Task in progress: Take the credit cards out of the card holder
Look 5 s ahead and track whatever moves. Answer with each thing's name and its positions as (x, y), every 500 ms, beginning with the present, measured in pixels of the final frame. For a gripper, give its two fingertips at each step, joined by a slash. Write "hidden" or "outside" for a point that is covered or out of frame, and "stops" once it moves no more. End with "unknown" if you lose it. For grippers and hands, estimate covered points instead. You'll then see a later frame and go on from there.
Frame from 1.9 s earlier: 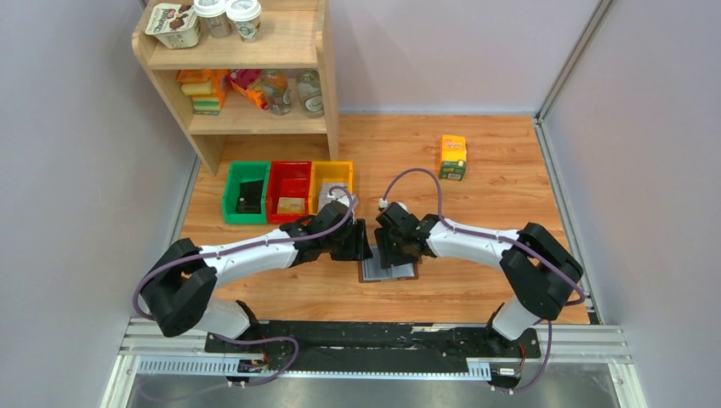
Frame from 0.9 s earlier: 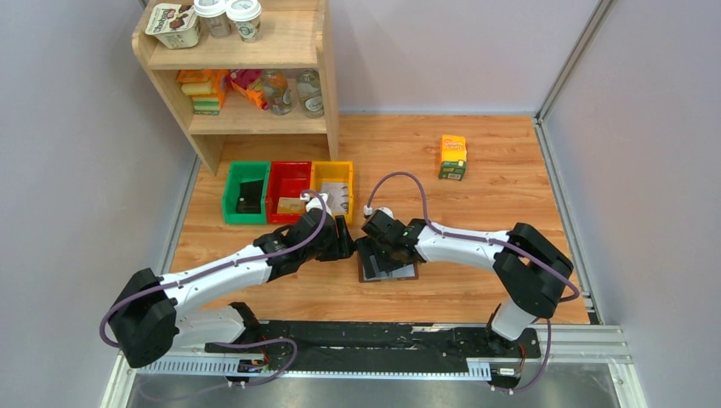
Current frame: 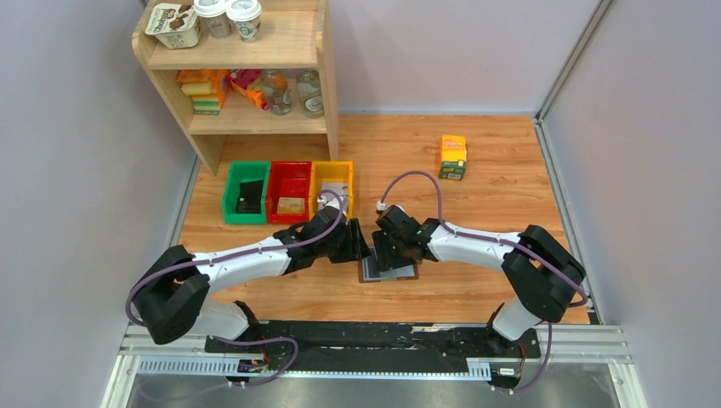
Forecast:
robot's left gripper: (357, 255)/(371, 253) (372, 253)/(381, 252) (373, 257)/(375, 257) (373, 263)/(375, 263) (371, 264)/(373, 264) (372, 264)/(373, 264) (394, 252)/(396, 252) (404, 256)/(406, 256) (392, 242)/(394, 242) (369, 236)/(372, 236) (368, 254)/(371, 254)
robot's right gripper: (380, 268)/(393, 265) (381, 267)/(394, 265) (383, 266)/(394, 265) (391, 266)/(403, 263) (415, 258)/(433, 255) (390, 246)/(406, 242) (400, 244)/(417, 241) (403, 249)/(415, 246) (387, 244)/(394, 243) (386, 253)/(396, 252) (390, 257)/(398, 258)

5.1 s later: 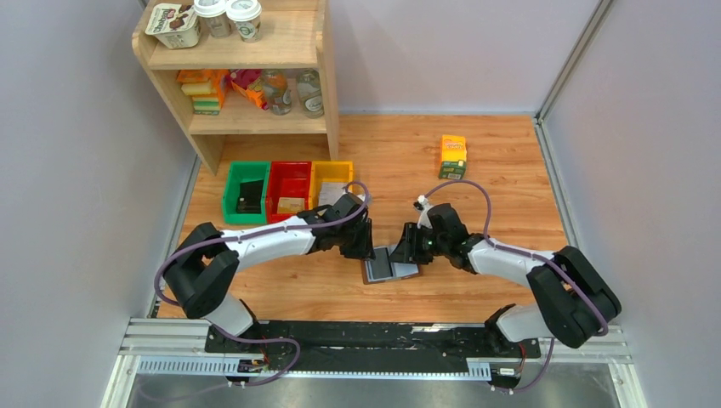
brown card holder: (391, 264) (391, 264) (390, 264) (386, 262) (382, 259) (375, 260) (377, 264) stops
robot's left gripper: (371, 258)/(375, 258) (373, 267)/(373, 267) (372, 266)/(372, 266) (368, 266)/(368, 266) (368, 268)/(368, 268) (367, 268)/(367, 268) (355, 264)/(357, 264) stops
robot's right gripper: (389, 259)/(397, 259) (385, 259)/(392, 260) (382, 260)/(388, 261) (378, 258)/(384, 259) (378, 256)/(381, 257) (372, 259)/(375, 260) (375, 260)/(380, 260) (374, 259)/(379, 259) (374, 259)/(380, 260) (371, 257)/(376, 257) (368, 257)/(372, 257)

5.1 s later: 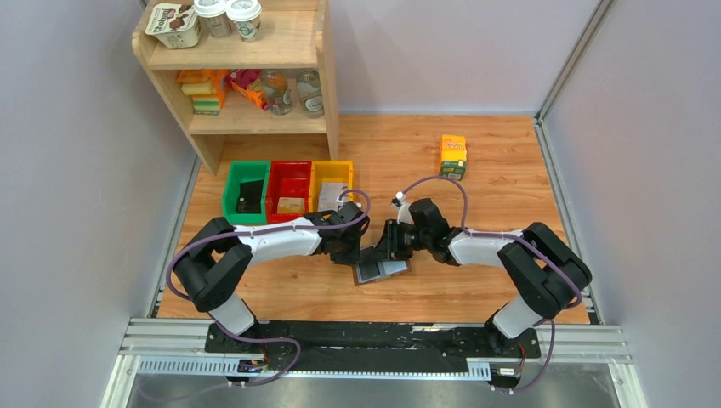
first black credit card: (368, 264) (370, 263) (374, 261) (379, 260) (388, 257) (398, 252) (387, 240) (362, 241) (348, 237) (313, 223) (279, 210)
robot's left gripper: (356, 264)/(356, 264) (356, 264)/(356, 264) (357, 263)/(357, 263) (357, 263)/(357, 263) (358, 263)/(358, 263) (351, 254)/(358, 254) (335, 230)/(353, 226) (342, 232)/(359, 224) (354, 234)/(357, 233) (336, 225)/(336, 225) (271, 201)/(271, 201)
robot's right gripper: (368, 258)/(372, 258) (364, 258)/(368, 259) (372, 256)/(376, 257) (381, 256)/(382, 257) (391, 254)/(391, 254) (407, 250)/(407, 250) (395, 242)/(395, 242) (373, 245)/(373, 245) (362, 247)/(362, 247) (349, 259)/(372, 237) (371, 243)/(401, 227)

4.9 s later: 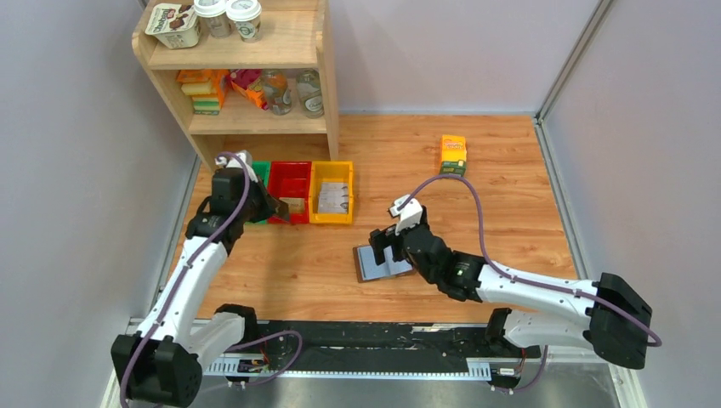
first black credit card: (282, 211) (259, 200) (250, 196) stops
robot's left gripper: (277, 203)/(277, 203) (241, 184)/(241, 184) (246, 186)/(249, 185) (230, 188)/(242, 183) (280, 204)/(295, 202) (323, 246)/(338, 245) (326, 244)/(340, 243) stops
robot's right gripper: (370, 241)/(400, 225) (367, 257)/(393, 239) (367, 258)/(393, 240) (375, 250)/(404, 233) (368, 268)/(396, 253) (367, 274)/(394, 261) (368, 276)/(392, 264) (381, 271)/(391, 267) (372, 259)/(400, 250) (373, 260)/(399, 251) (373, 259)/(381, 256)

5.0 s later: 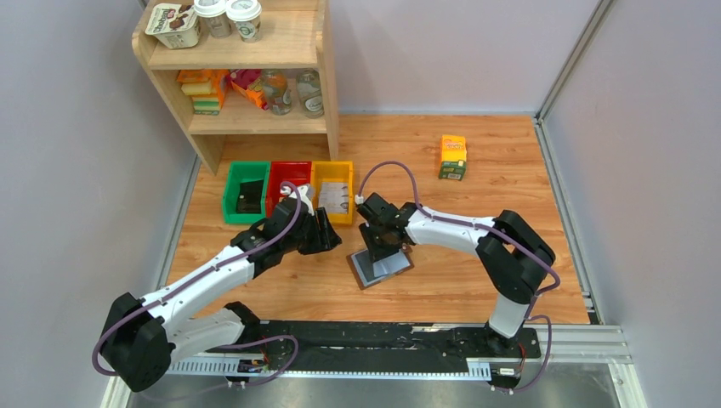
second black credit card: (366, 267) (365, 271) (366, 271) (368, 270) (370, 270) (371, 269) (371, 269) (371, 269) (373, 266) (377, 260) (376, 256)
robot's left gripper: (326, 242)/(340, 240) (340, 249)/(352, 247) (367, 259)/(369, 258) (371, 259)/(373, 258) (371, 257)/(373, 256) (383, 245)/(386, 244) (376, 236)/(382, 236) (359, 240)/(365, 240) (358, 269)/(361, 269) (362, 253)/(364, 253) (364, 255)/(366, 255)
robot's right gripper: (373, 260)/(379, 257) (373, 261)/(377, 259) (373, 261)/(377, 259) (387, 241)/(395, 239) (399, 227)/(413, 223) (392, 241)/(402, 238) (381, 247)/(387, 247) (375, 257)/(380, 257) (374, 258)/(379, 258) (381, 253)/(386, 253) (384, 251)/(389, 251)

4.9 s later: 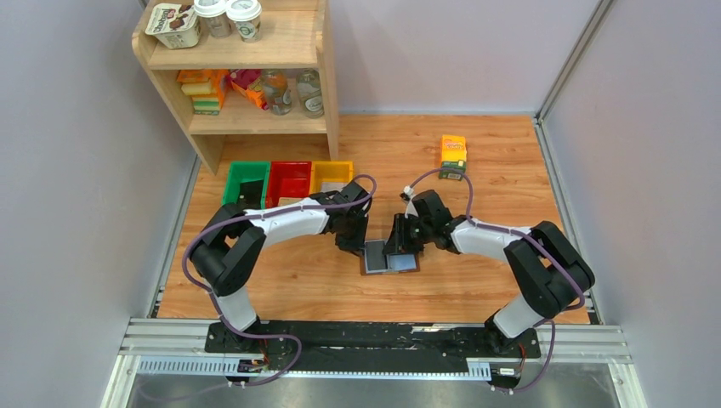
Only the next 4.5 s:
second black credit card: (376, 256) (376, 256) (376, 256) (376, 256) (376, 256) (376, 256) (378, 254) (385, 252) (397, 246) (403, 227)
robot's left gripper: (361, 254)/(363, 254) (369, 258)/(371, 258) (369, 259)/(369, 259) (365, 261)/(365, 261) (365, 261)/(365, 261) (364, 261)/(364, 261) (364, 261)/(364, 261) (364, 261)/(364, 261) (361, 259)/(364, 260) (338, 221)/(356, 216)
robot's right gripper: (384, 251)/(389, 252) (382, 251)/(387, 252) (379, 250)/(384, 251) (376, 248)/(379, 248) (371, 249)/(374, 250) (372, 251)/(375, 252) (380, 252)/(381, 252) (389, 249)/(389, 249) (405, 245)/(405, 245) (406, 229)/(406, 229)

